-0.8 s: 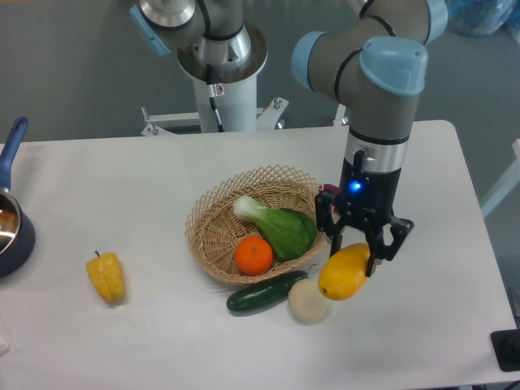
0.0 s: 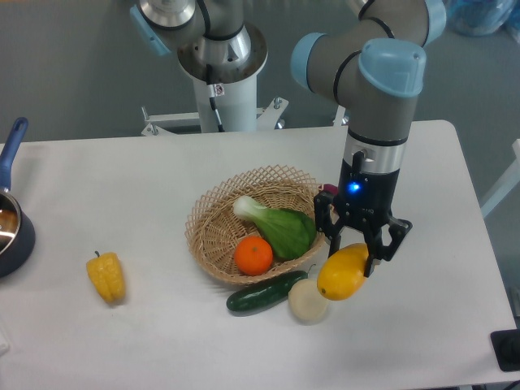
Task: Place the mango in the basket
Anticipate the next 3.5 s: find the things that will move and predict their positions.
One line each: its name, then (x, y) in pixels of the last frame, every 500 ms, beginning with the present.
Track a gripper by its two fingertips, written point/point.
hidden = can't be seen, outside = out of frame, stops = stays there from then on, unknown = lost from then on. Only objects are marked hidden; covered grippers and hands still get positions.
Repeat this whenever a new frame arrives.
yellow mango: (344, 272) (333, 284) (297, 292) (259, 260) (221, 227) (218, 226) (225, 234) (225, 234)
gripper: (354, 268)/(346, 265) (343, 280)/(335, 277) (314, 289)/(305, 286) (247, 245)/(242, 241) (222, 217)/(217, 213) (223, 221)/(214, 213) (251, 235)/(215, 209) (355, 262)/(306, 240)

